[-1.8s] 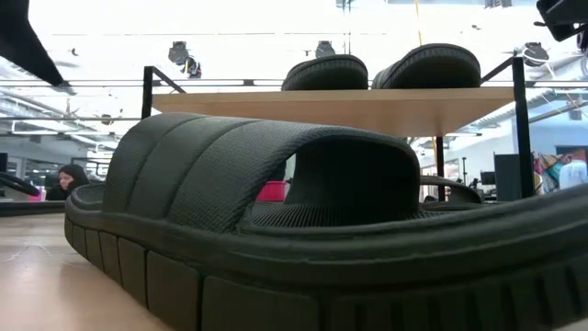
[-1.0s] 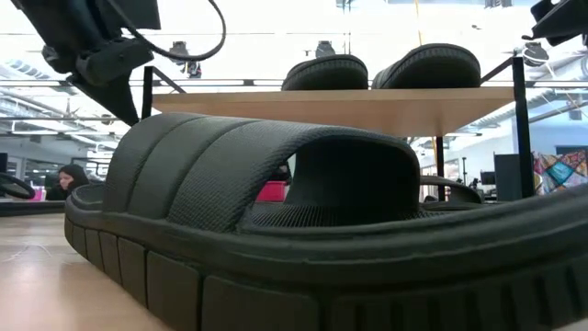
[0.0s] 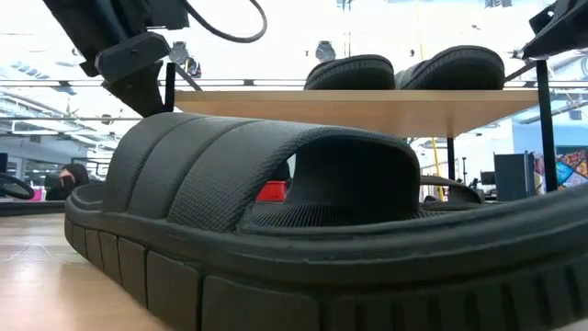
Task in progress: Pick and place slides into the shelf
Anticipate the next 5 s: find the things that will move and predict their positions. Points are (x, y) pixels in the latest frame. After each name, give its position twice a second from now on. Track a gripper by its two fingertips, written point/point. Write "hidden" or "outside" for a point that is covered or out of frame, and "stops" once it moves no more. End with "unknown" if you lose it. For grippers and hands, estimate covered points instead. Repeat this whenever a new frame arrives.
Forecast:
black slide sandal: (335, 228) (335, 228) (335, 228) (335, 228) (335, 228) (336, 228) (342, 230) (347, 231) (342, 224) (329, 212) (323, 198)
robot's left gripper: (171, 127)/(171, 127) (145, 131)/(145, 131) (102, 123)/(102, 123) (131, 50)/(130, 50) (106, 38)/(106, 38) (139, 128)/(139, 128) (192, 186)/(192, 186) (275, 132)/(275, 132) (275, 122)/(275, 122) (177, 140)/(177, 140) (203, 171)/(203, 171)
robot's right gripper: (526, 54)/(526, 54) (527, 44)/(527, 44) outside outside (537, 60)/(536, 59) (446, 21)/outside (409, 113)/(354, 65) (383, 155)/(338, 106) (368, 185)/(329, 133) (353, 189)/(322, 139) (324, 192)/(304, 145)

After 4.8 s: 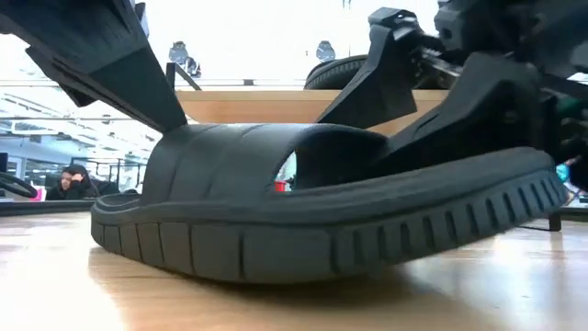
black slide sandal: (322, 204) (325, 190) (328, 176) (368, 145) (377, 164) (370, 185) (360, 204) (358, 208) (365, 208) (374, 207) (382, 207)
robot's left gripper: (182, 128)/(182, 128) (225, 208)/(225, 208) (197, 133)/(197, 133) outside outside outside outside (165, 37)/(164, 35) (277, 173)/(277, 172) (243, 218)/(244, 218) (280, 211)/(281, 211)
robot's right gripper: (327, 189)/(307, 144) (312, 192)/(294, 150) (325, 158)/(325, 156) (365, 111)/(365, 111) (387, 150)/(387, 150) (385, 203)/(385, 197) (392, 200)/(378, 176) (466, 154)/(446, 141) (477, 228)/(476, 227) (474, 204)/(474, 204) (471, 223)/(471, 223)

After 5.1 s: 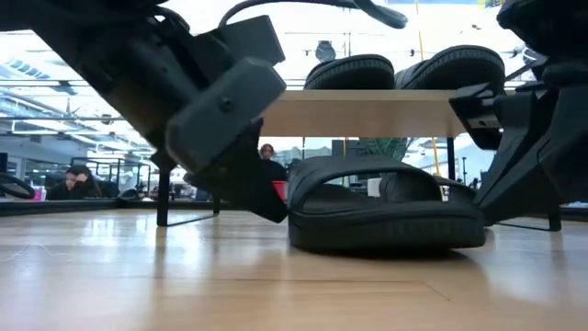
black slide sandal: (384, 207) (382, 206) (380, 205) (379, 205) (378, 203) (350, 203) (336, 189) (337, 194) (345, 205) stops
black slide sandal: (350, 74) (350, 74) (350, 74) (350, 74) (350, 74) (350, 74) (343, 77) (339, 80) stops
black slide sandal: (451, 70) (451, 70) (451, 70) (451, 70) (451, 70) (451, 70) (443, 72) (438, 73) stops
robot's left gripper: (284, 210)/(284, 210) (271, 184)/(272, 185) (318, 114)/(319, 114) (313, 142)/(308, 160) (335, 139)/(330, 184) (338, 179)/(340, 202) (323, 170)/(324, 171) (331, 181)/(334, 185) (332, 172)/(343, 192) (339, 133)/(334, 144) (335, 210)/(335, 211)
robot's right gripper: (470, 227)/(470, 227) (474, 152)/(474, 152) outside outside outside outside stops

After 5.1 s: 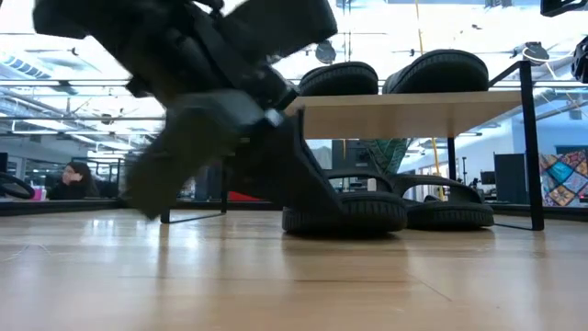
wooden shelf with black metal frame: (351, 128) (351, 128) (351, 128) (351, 128) (351, 128) (351, 128) (354, 128) (359, 128) (363, 128) stops
black slide sandal: (338, 80) (338, 80) (338, 80) (338, 80) (338, 80) (338, 80) (343, 80) (350, 81) (357, 81) stops
black slide sandal: (437, 74) (437, 74) (437, 74) (437, 74) (437, 74) (437, 74) (442, 75) (448, 76) (454, 77) stops
robot's left gripper: (337, 210)/(337, 210) (336, 216)/(336, 217) (247, 97)/(247, 97) (148, 24)/(148, 24) (155, 92)/(155, 92) (162, 102)/(162, 102) (174, 120)/(174, 120) (189, 132)/(189, 132) (189, 135)/(189, 135) (153, 126)/(153, 126) (146, 128)/(146, 128)
robot's right gripper: outside outside outside outside outside (553, 58)/(553, 58) (517, 84)/(517, 83) (507, 104)/(507, 104) (509, 97)/(509, 97) outside (580, 101)/(580, 101)

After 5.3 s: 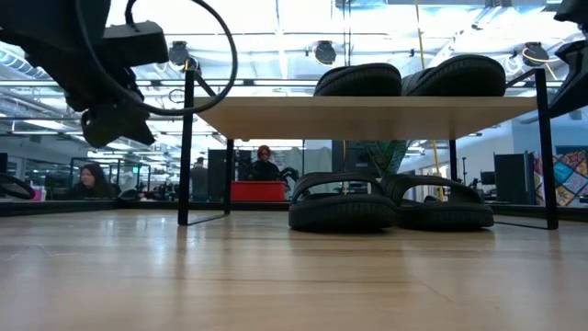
black slide sandal: (358, 81) (358, 81) (364, 79) (368, 76) stops
black slide sandal: (456, 77) (456, 77) (463, 76) (470, 73) stops
robot's left gripper: (155, 140)/(155, 140) (170, 142)/(170, 142) (201, 118)/(201, 119) (203, 123)/(203, 123) (188, 122)/(188, 122) (155, 104)/(155, 104) (118, 31)/(118, 31) outside outside outside outside
robot's right gripper: (552, 114)/(552, 114) (540, 117)/(540, 117) (537, 119)/(537, 119) (546, 126)/(546, 126) (552, 130)/(552, 130) outside outside outside outside outside outside

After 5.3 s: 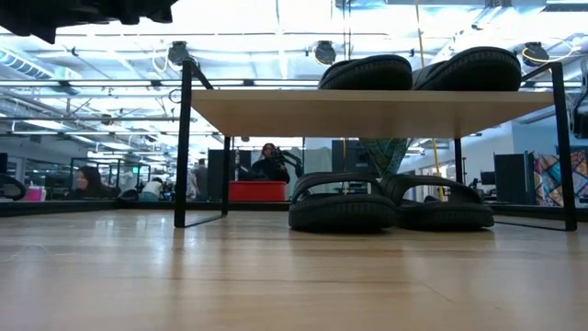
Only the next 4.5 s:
robot's left gripper: outside outside (153, 10)/(153, 10) (178, 37)/(178, 37) (184, 57)/(184, 57) (181, 69)/(181, 69) (183, 71)/(183, 71) stops

